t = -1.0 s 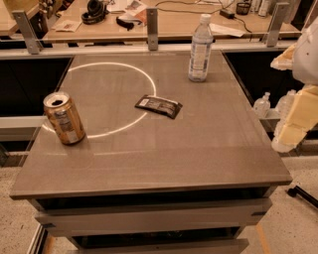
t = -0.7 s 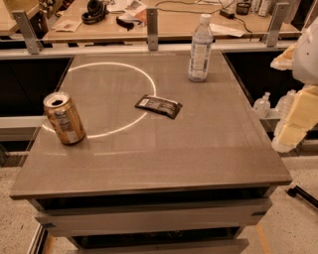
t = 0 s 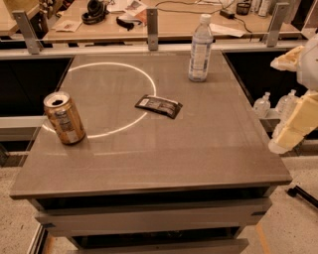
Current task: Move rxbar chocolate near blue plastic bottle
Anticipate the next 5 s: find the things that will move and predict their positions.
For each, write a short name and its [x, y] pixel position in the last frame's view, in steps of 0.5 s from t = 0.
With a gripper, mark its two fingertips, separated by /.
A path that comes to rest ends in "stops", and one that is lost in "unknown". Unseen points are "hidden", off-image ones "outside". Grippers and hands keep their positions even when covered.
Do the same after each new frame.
robot gripper: [272, 148]/[272, 64] [260, 149]/[265, 71] [246, 146]/[257, 74] [240, 146]/[254, 76] [234, 147]/[250, 78] [216, 150]/[236, 83] [196, 152]/[218, 89] [181, 147]/[205, 89] [167, 139]/[193, 88] [156, 135]/[183, 89] [150, 133]/[177, 90]

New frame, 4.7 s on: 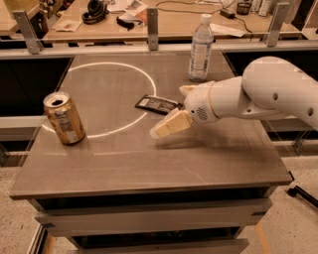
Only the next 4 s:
black rxbar chocolate bar: [159, 106] [159, 106] [159, 106] [158, 107] [155, 109] [156, 108] [166, 96] [179, 87] [191, 80]
robot gripper: [153, 134]/[180, 89] [148, 133]/[176, 90] [147, 129]/[172, 92] [148, 123]/[168, 95] [151, 119]/[164, 99] [155, 112]/[163, 98] [165, 102]/[174, 88] [176, 92]/[186, 78] [187, 86]/[198, 72]

